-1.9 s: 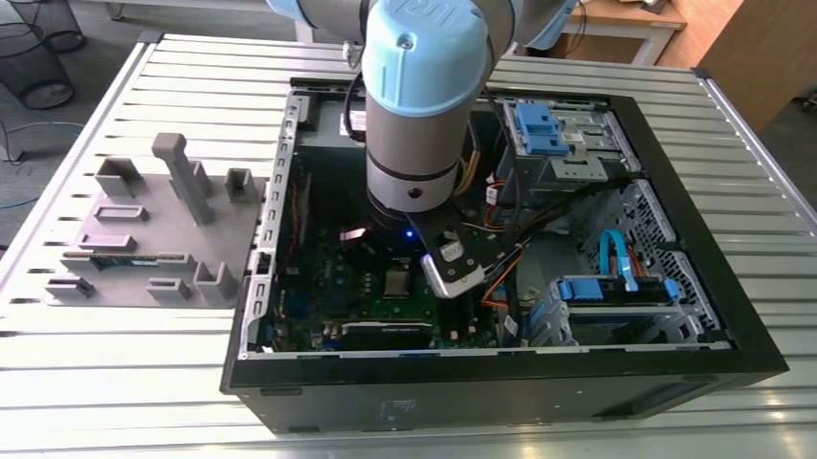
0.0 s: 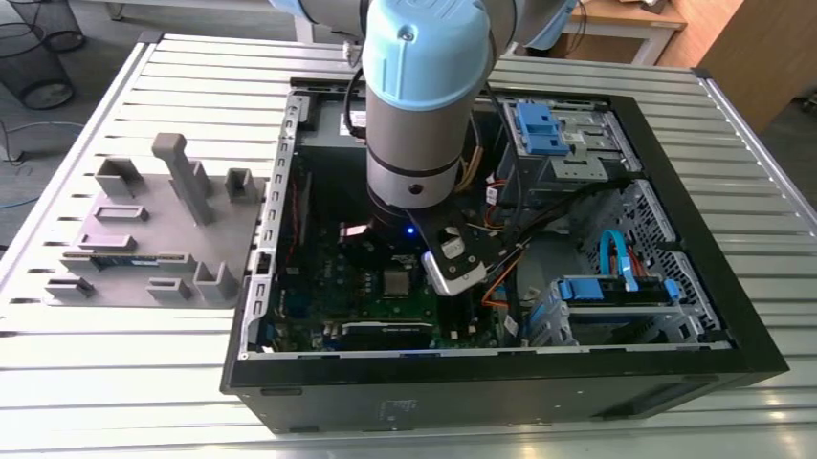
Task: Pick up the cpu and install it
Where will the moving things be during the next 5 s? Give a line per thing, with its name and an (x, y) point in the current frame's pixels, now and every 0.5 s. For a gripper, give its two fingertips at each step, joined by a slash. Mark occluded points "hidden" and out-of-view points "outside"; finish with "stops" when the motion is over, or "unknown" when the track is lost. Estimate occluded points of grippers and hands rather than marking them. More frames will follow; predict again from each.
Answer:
gripper: (423, 284)/(388, 285) (423, 284)/(388, 285) (423, 284)/(388, 285) (423, 285)/(388, 285) (423, 285)/(388, 285) (422, 285)/(389, 286) (415, 286)/(396, 286) (415, 284)/(396, 284) (415, 283)/(396, 284) (411, 283)/(400, 283) (406, 283)/(405, 283)

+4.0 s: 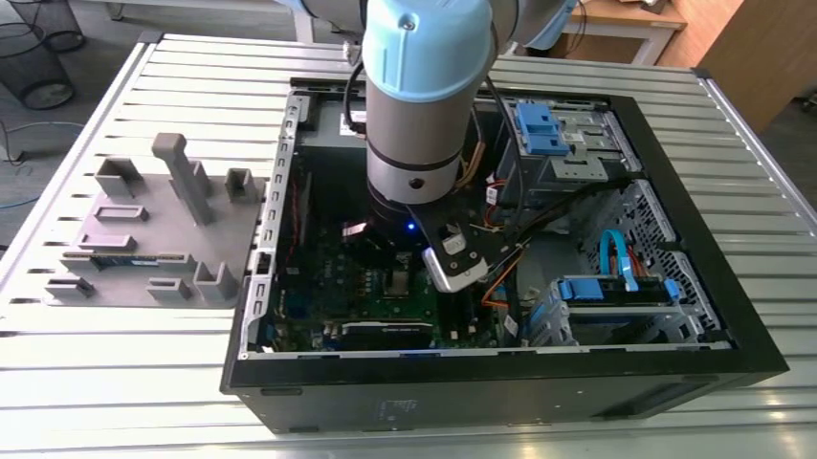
gripper: (415, 283)/(396, 284) (411, 283)/(400, 283) (406, 283)/(405, 283) (406, 282)/(405, 282) (407, 277)/(406, 277) stops

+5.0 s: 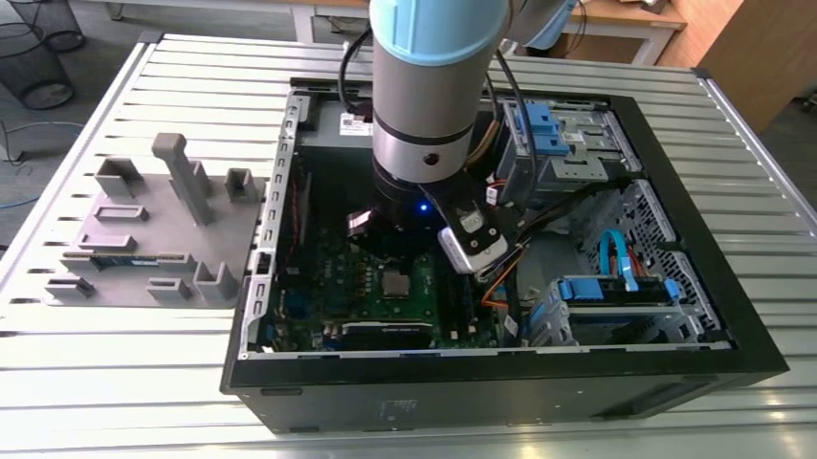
gripper: (411, 272)/(410, 272) (411, 272)/(410, 272) (411, 272)/(410, 272) (411, 272)/(410, 272) (414, 271)/(413, 271) (420, 271)/(419, 271) (426, 271)/(426, 271) (433, 270)/(432, 270) (440, 270)/(440, 270) (450, 266)/(450, 267) (451, 258)/(451, 259)

